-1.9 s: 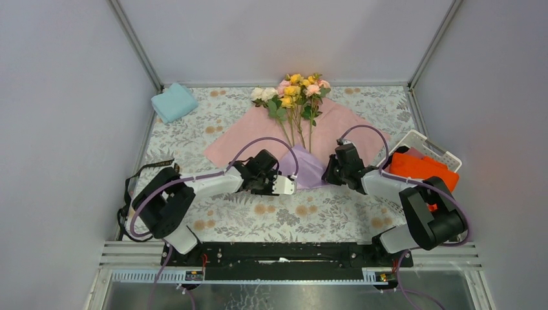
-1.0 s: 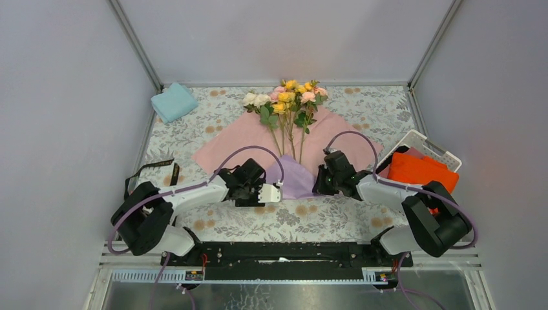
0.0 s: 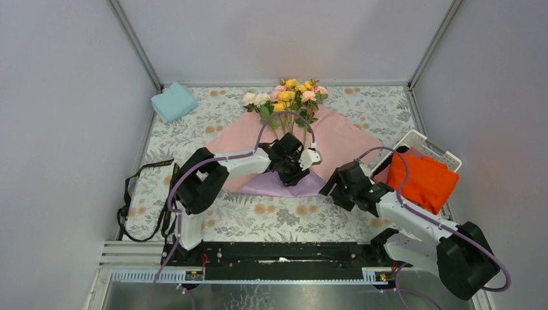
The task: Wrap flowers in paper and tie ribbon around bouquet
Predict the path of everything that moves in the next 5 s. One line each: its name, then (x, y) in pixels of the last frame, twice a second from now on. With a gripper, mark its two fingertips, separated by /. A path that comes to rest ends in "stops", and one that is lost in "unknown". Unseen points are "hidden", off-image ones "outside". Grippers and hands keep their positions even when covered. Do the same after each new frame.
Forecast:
pink and purple wrapping paper: (287, 154) (287, 154) (287, 154) (287, 154) (288, 152) (282, 149) (282, 149) (279, 149) (273, 147) (268, 145) (265, 143)
robot's left gripper: (292, 177)/(295, 185) (292, 177)/(295, 184) (299, 173)/(304, 182) (299, 174)/(304, 182) (300, 172)/(305, 180) (294, 168)/(300, 175) (273, 155)/(284, 164) (266, 175)/(269, 176) (276, 165)/(276, 165) (276, 167)/(276, 167) (265, 158)/(274, 160)
robot's right gripper: (320, 192)/(334, 201) (324, 187)/(325, 189) (326, 188)/(330, 193) (319, 184)/(325, 190) (327, 184)/(327, 184) (317, 182)/(317, 182) (314, 180)/(314, 180) (311, 176)/(311, 176) (309, 174)/(309, 174) (294, 177)/(294, 177) (286, 183)/(286, 183)

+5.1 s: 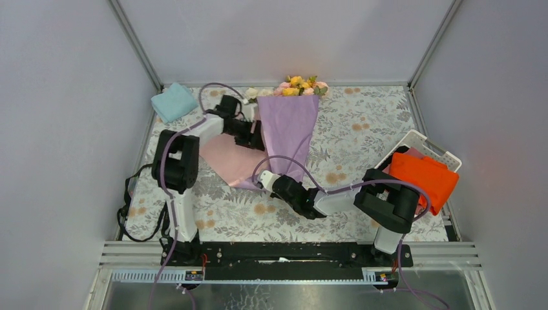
pink and purple wrapping paper: (265, 143) (265, 143) (265, 143) (263, 147) (261, 149) (260, 150) (260, 152) (259, 168) (259, 173) stops
bunch of roses: (289, 106) (289, 106) (289, 106) (287, 108) (286, 108) (285, 109) (285, 110) (282, 122) stops
robot's left gripper: (253, 146)/(263, 148) (250, 141)/(263, 135) (271, 147)/(271, 147) (260, 152)/(260, 152) (260, 152)/(260, 152) (259, 153)/(259, 153) (258, 154)/(258, 154) (267, 174)/(267, 174) (269, 181)/(269, 181) stops
robot's right gripper: (285, 183)/(285, 183) (285, 183)/(285, 183) (285, 183)/(285, 183) (276, 198)/(284, 179) (273, 179)/(273, 179) (302, 175)/(314, 174) (292, 161)/(294, 162) (306, 175)/(306, 175) (320, 156)/(320, 156) (312, 153)/(312, 153) (286, 168)/(286, 168)

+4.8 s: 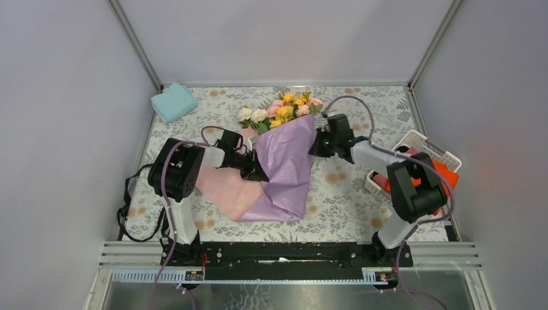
pink and purple wrapping paper: (259, 173) (259, 171) (259, 169) (258, 168) (257, 168) (257, 168) (257, 168) (257, 168) (258, 168) (266, 166) (279, 160)
robot's left gripper: (268, 179)/(268, 179) (267, 173)/(267, 173) (244, 148)/(256, 150) (272, 201)/(272, 203) (257, 212)/(257, 213) (236, 214)/(235, 215) (183, 156)/(203, 161) (186, 164)/(204, 162) (209, 167)/(221, 166) (229, 160)/(229, 160) (294, 140)/(294, 140)
robot's right gripper: (308, 153)/(308, 153) (289, 208)/(289, 208) (289, 208)/(289, 208) (283, 205)/(283, 205) (283, 205)/(283, 205) (283, 205)/(283, 205) (284, 205)/(284, 205) (284, 203)/(284, 203) (284, 202)/(284, 202) stops

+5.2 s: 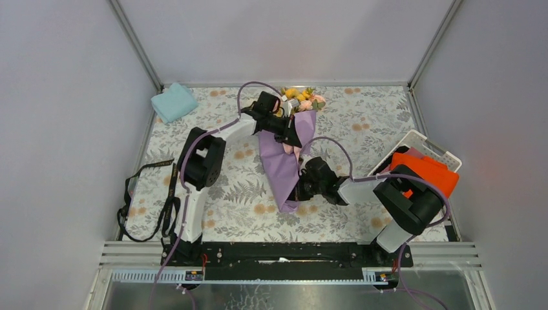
robot's left gripper: (300, 145)/(300, 145) (300, 153)/(300, 153) (300, 154)/(300, 154) (312, 145)/(312, 145) (311, 154)/(311, 154) (310, 153)/(310, 153) (311, 150)/(311, 150) (308, 135)/(316, 140) (303, 175)/(304, 176) (298, 184)/(299, 189) (300, 182)/(301, 190)
robot's right gripper: (286, 197)/(286, 197) (299, 193)/(299, 193) (311, 174)/(317, 176) (300, 174)/(300, 174) (313, 171)/(314, 172) (314, 157)/(327, 157) (314, 172)/(316, 172) (320, 170)/(320, 170) (320, 167)/(320, 167) (322, 161)/(325, 161) (334, 145)/(339, 146)

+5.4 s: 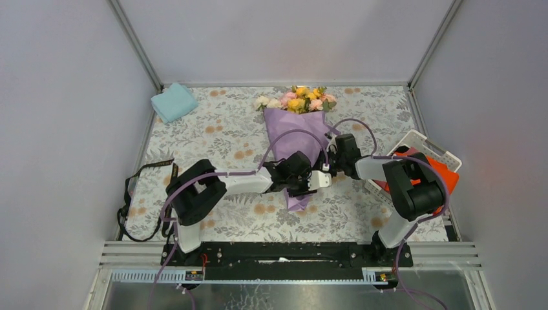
pink and purple wrapping paper: (296, 154) (296, 166) (296, 166) (296, 166) (298, 165) (299, 164) (299, 164) (298, 166) stops
bunch of roses: (296, 115) (295, 123) (295, 123) (295, 123) (295, 123) (295, 123) (295, 123) (295, 123) (299, 126) stops
robot's left gripper: (302, 185)/(303, 194) (298, 216)/(296, 223) (284, 179)/(284, 181) (271, 191)/(272, 195) (302, 203)/(302, 210) (302, 202)/(301, 211) (303, 200)/(300, 211) (304, 195)/(300, 210) (255, 139)/(263, 158) (155, 181)/(176, 187) (153, 199)/(171, 201)
robot's right gripper: (309, 173)/(309, 173) (311, 169)/(311, 169) (311, 169)/(311, 169) (311, 168)/(311, 168) (311, 168)/(311, 168) (328, 145)/(345, 150) (312, 138)/(323, 142) (311, 148)/(311, 148) (315, 150)/(315, 150) stops

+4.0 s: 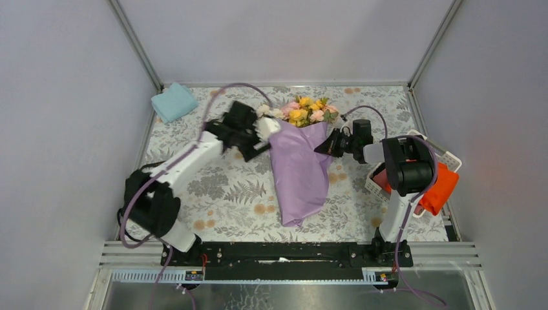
black ribbon: (149, 202) (152, 201) (156, 201) (157, 199) (162, 181) (180, 158) (202, 163) (224, 168) (235, 172) (241, 177) (248, 181)
robot's left gripper: (248, 136)/(257, 156) (153, 183)/(174, 188) (153, 199)/(171, 201) (155, 209)/(169, 212) (164, 208)/(164, 208) (235, 107)/(235, 107) (216, 133)/(216, 133) (214, 147)/(214, 147) (236, 176)/(241, 196) (219, 184)/(230, 201) (226, 185)/(226, 186)

